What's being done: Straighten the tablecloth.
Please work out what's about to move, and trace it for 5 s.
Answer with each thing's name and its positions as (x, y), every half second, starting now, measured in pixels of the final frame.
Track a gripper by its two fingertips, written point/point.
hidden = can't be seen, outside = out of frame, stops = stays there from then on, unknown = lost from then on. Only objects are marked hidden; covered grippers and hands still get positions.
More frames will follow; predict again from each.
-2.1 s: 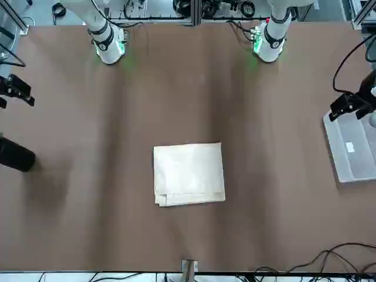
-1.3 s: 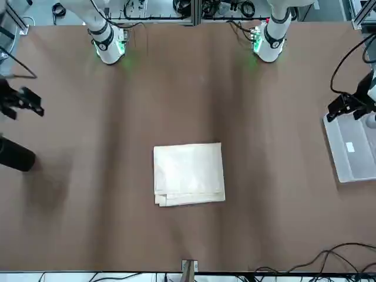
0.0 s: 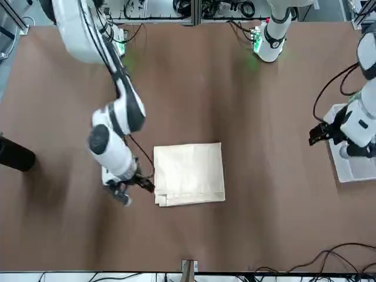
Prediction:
left gripper: (153, 191)/(143, 186) (159, 202)/(150, 196) (163, 204)/(155, 198) (164, 203)/(156, 198) (164, 203)/(156, 198) (164, 203)/(157, 198) stops
right gripper: (311, 145)/(335, 143) (270, 169)/(292, 170) (242, 187)/(259, 185) (227, 194)/(241, 191) (219, 192)/(232, 191) (212, 191)/(224, 190) (211, 191)/(221, 190) (213, 191)/(220, 190) (213, 190)/(218, 190) (208, 183)/(211, 184) (197, 168)/(201, 170)

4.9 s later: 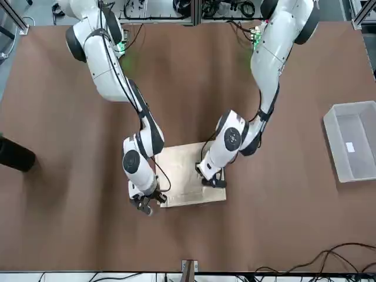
cream tablecloth: (190, 174) (189, 173) (189, 170) (188, 162) (186, 153) (186, 150) stops
left gripper: (164, 202)/(159, 199) (164, 202)/(159, 199) (164, 202)/(159, 199) (164, 202)/(159, 199) (164, 202)/(159, 199) (164, 202)/(159, 199) (164, 203)/(158, 200) (165, 207)/(156, 202) (159, 189)/(149, 185) (150, 170)/(138, 171) (150, 159)/(138, 164)
right gripper: (199, 172)/(202, 174) (193, 151)/(196, 153) (188, 133)/(192, 135) (183, 118)/(187, 120) (183, 109)/(187, 111) (180, 106)/(187, 107) (183, 107)/(194, 109) (222, 122)/(241, 123) (262, 117)/(285, 116) (279, 116)/(304, 114) (299, 112)/(326, 112)

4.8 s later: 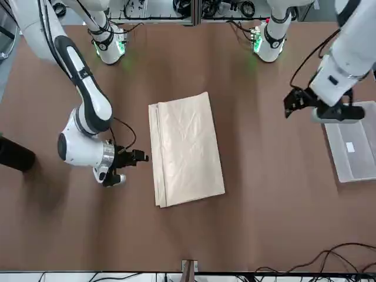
cream tablecloth: (186, 150) (186, 150) (186, 150) (186, 150) (186, 150) (186, 150) (187, 149) (185, 151) (169, 152) (146, 153) (130, 153)
left gripper: (148, 159)/(136, 163) (153, 159)/(142, 164) (158, 158)/(147, 163) (162, 157)/(151, 162) (163, 157)/(153, 162) (169, 157)/(159, 158) (170, 158)/(164, 158) (166, 161)/(162, 161) (150, 162)/(147, 161) (126, 160)/(123, 160) (109, 159)/(105, 160)
right gripper: (286, 117)/(312, 115) (320, 106)/(348, 107) (319, 109)/(347, 111) (319, 113)/(346, 115) (320, 118)/(347, 120) stops

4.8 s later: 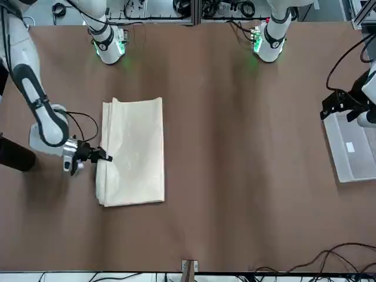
cream tablecloth: (132, 153) (128, 154) (124, 154) (120, 155) stops
left gripper: (112, 159)/(108, 159) (105, 157)/(99, 161) (97, 156)/(90, 162) (90, 154)/(82, 164) (98, 150)/(91, 159) (102, 151)/(96, 157) stops

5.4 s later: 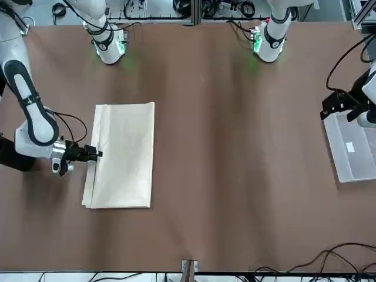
cream tablecloth: (120, 155) (120, 155) (120, 155) (120, 155) (121, 155) (121, 155) (121, 155) (122, 156) (124, 155) (126, 155) (134, 155)
left gripper: (102, 154)/(97, 159) (102, 154)/(97, 159) (103, 155)/(97, 160) (104, 155)/(99, 159) (105, 155)/(101, 158) (106, 155)/(102, 157) (113, 154)/(110, 155) (123, 153)/(119, 154) (141, 150)/(138, 151) (166, 146)/(163, 147) (180, 143)/(177, 144)

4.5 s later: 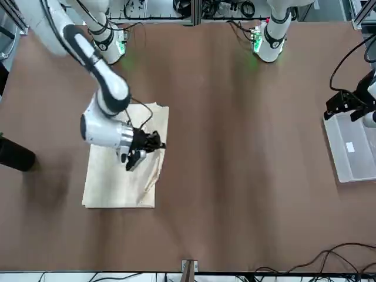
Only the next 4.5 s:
cream tablecloth: (126, 155) (134, 155) (141, 156) (150, 155) stops
left gripper: (166, 146)/(163, 147) (180, 143)/(177, 144) (195, 140)/(192, 142) (210, 135)/(201, 142) (186, 147)/(173, 156) (143, 149)/(127, 159) (95, 143)/(74, 149) (57, 124)/(33, 127) (34, 104)/(9, 105) (23, 98)/(0, 99)
right gripper: (325, 119)/(352, 121) (325, 119)/(352, 121) (325, 119)/(352, 121) (325, 119)/(352, 121) (325, 119)/(352, 121) (327, 120)/(354, 121) (330, 120)/(357, 120) (332, 120)/(360, 120) stops

